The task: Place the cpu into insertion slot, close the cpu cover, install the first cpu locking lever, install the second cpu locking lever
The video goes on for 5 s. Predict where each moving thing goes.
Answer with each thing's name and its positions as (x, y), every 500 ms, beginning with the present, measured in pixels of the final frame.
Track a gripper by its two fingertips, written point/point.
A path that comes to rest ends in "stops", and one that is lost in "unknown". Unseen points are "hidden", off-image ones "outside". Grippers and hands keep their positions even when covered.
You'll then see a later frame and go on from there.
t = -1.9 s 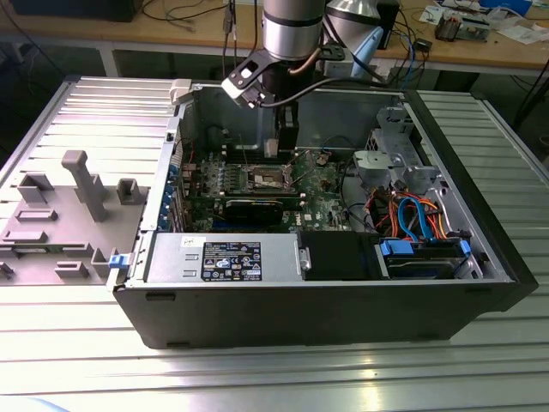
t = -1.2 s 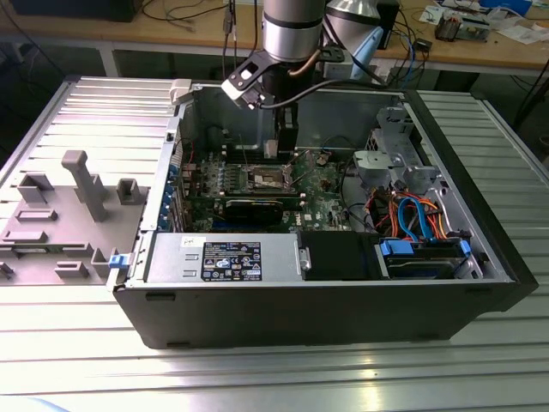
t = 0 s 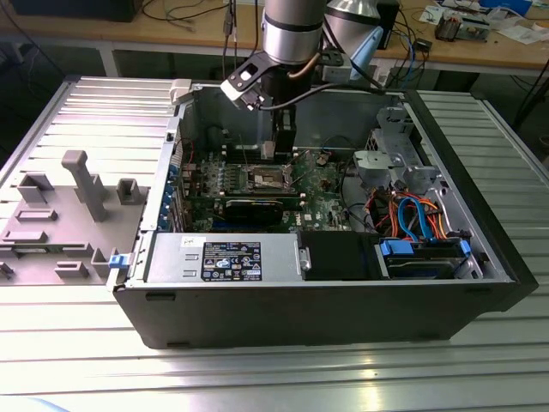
silver CPU chip: (274, 150) (272, 151) (272, 151) (271, 152) (270, 155) (269, 158) (270, 160) (271, 162) (272, 163) (271, 166) (270, 168)
gripper: (279, 162)/(277, 145) (277, 163)/(275, 146) (276, 163)/(275, 147) (276, 164)/(275, 147) (275, 166)/(274, 149) (275, 171)/(273, 154) (277, 172)/(276, 156) (279, 173)/(278, 156) (278, 175)/(276, 159) (275, 179)/(273, 163) (273, 181)/(272, 165)

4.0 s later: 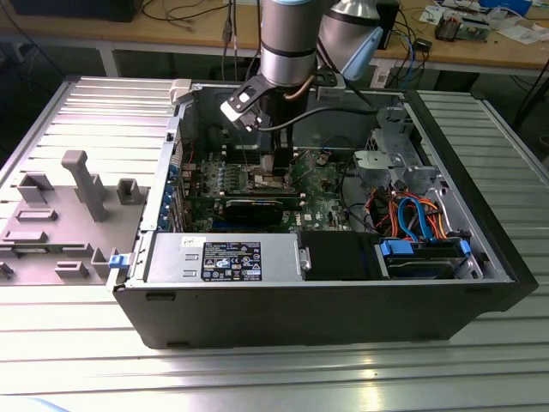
silver CPU chip: (272, 163) (271, 166) (270, 168) (269, 171) (268, 173) stops
gripper: (278, 175)/(276, 159) (275, 179)/(273, 163) (273, 181)/(272, 165) (272, 185)/(271, 169) stops

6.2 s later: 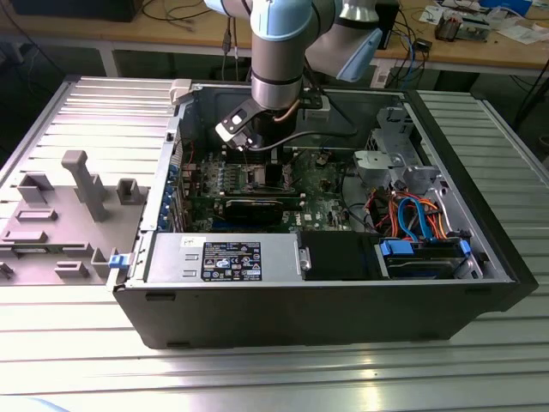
gripper: (271, 188)/(270, 170) (271, 188)/(270, 170) (271, 187)/(270, 168) (271, 185)/(270, 167) (271, 179)/(271, 168) (271, 171)/(271, 170) stops

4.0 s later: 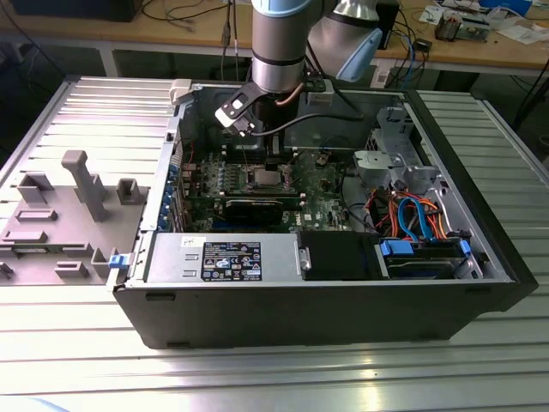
gripper: (271, 170)/(271, 170) (271, 169)/(271, 169) (271, 167)/(271, 167) (271, 166)/(271, 166) (272, 165)/(272, 165) (272, 165)/(272, 164) (272, 163)/(272, 163) (272, 162)/(272, 162) (272, 160)/(272, 160) stops

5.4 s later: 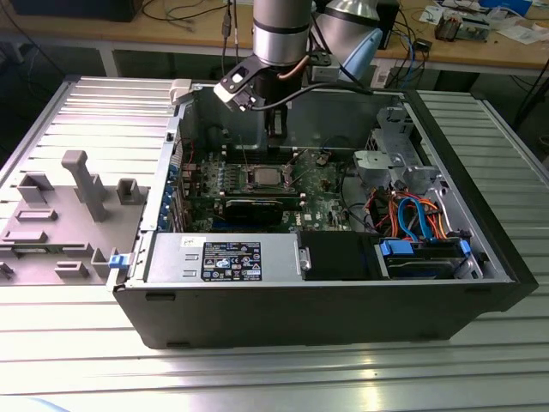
gripper: (273, 155)/(273, 154) (273, 152)/(273, 152) (273, 150)/(273, 150) (273, 150)/(273, 150) (276, 150)/(276, 150) (280, 150)/(280, 150) (284, 150)/(284, 150) (287, 150)/(287, 150) stops

